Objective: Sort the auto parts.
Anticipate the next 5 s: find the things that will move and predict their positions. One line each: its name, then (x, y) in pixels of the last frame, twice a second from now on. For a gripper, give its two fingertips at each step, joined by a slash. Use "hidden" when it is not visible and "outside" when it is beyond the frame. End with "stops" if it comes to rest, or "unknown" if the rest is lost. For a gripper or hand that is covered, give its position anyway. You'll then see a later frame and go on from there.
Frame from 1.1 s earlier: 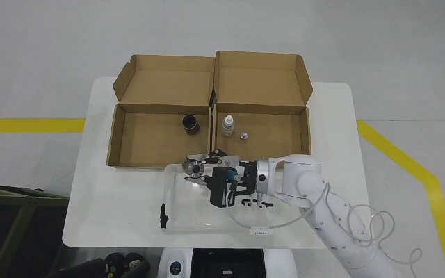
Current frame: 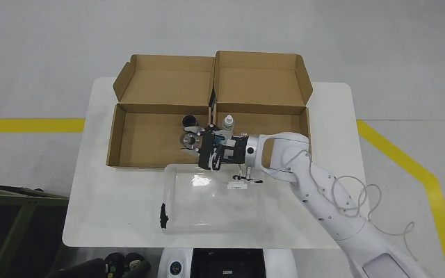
robot's right gripper: (182, 148)/(185, 132) (177, 148)/(178, 134) (175, 150)/(176, 137) (177, 151)/(177, 139) (181, 152)/(181, 141) (182, 153)/(182, 140) (177, 153)/(176, 136) (165, 148)/(164, 128) (173, 151)/(174, 127) (212, 156)/(217, 130) (256, 151)/(270, 123)

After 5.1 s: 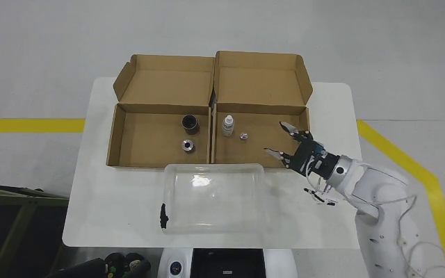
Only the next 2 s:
robot's right gripper: (263, 152)/(280, 123) (298, 155)/(324, 126) (311, 164)/(352, 126) stops

